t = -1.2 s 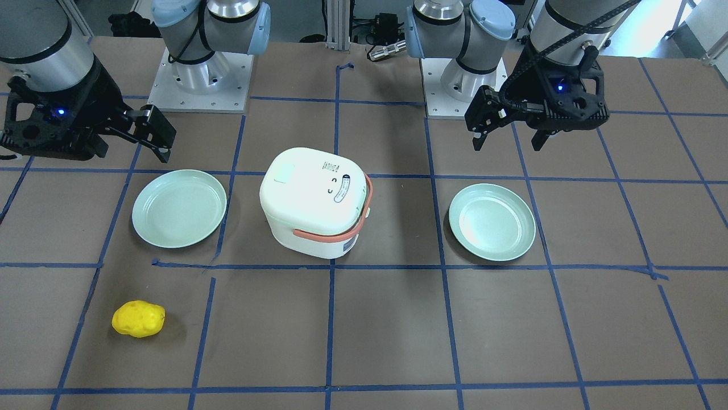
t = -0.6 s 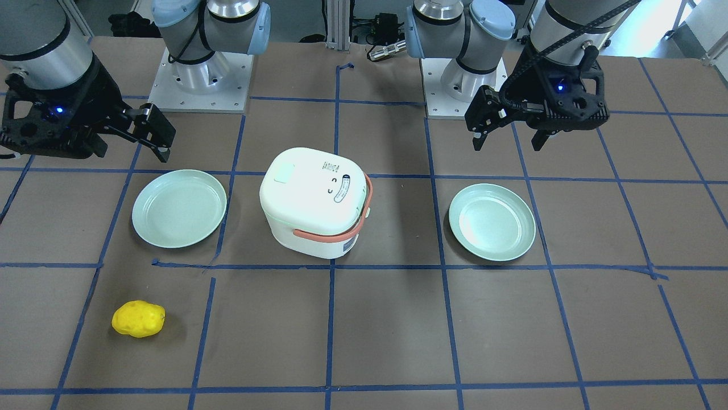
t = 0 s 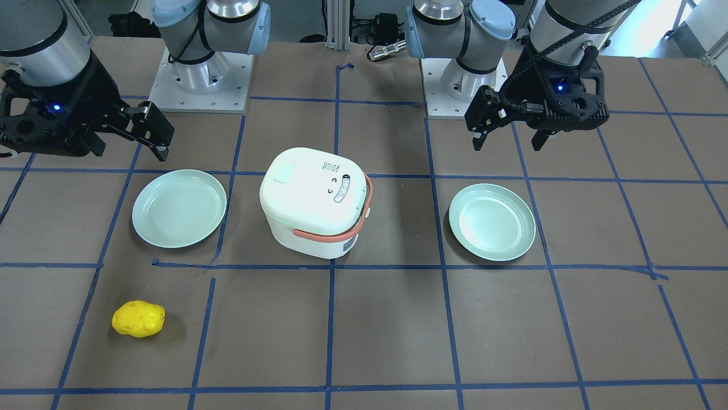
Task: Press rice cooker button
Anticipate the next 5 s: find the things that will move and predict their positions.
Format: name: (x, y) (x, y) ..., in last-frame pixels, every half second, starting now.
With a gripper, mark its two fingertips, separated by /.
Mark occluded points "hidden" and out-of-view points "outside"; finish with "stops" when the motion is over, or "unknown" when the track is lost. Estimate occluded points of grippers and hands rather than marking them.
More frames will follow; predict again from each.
robot's right gripper: (162, 156)/(103, 150) (159, 158)/(100, 152) (192, 163)/(157, 161) (245, 159)/(245, 159) (272, 162)/(272, 162) (277, 165)/(277, 165) (282, 171)/(282, 171) (282, 173)/(282, 173) (283, 177)/(283, 177) (283, 178)/(283, 178) (285, 181)/(273, 179)

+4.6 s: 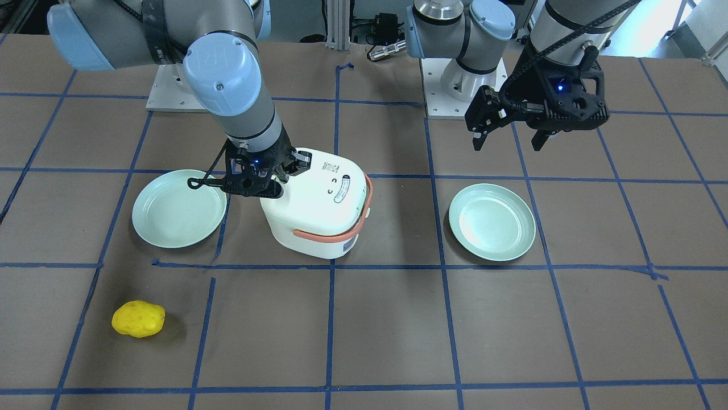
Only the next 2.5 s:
robot's right gripper: (283, 178)/(283, 178) (287, 182)/(269, 179) (277, 175)/(222, 167) (207, 175)/(145, 166) (151, 178)/(90, 166) (156, 171)/(98, 160)

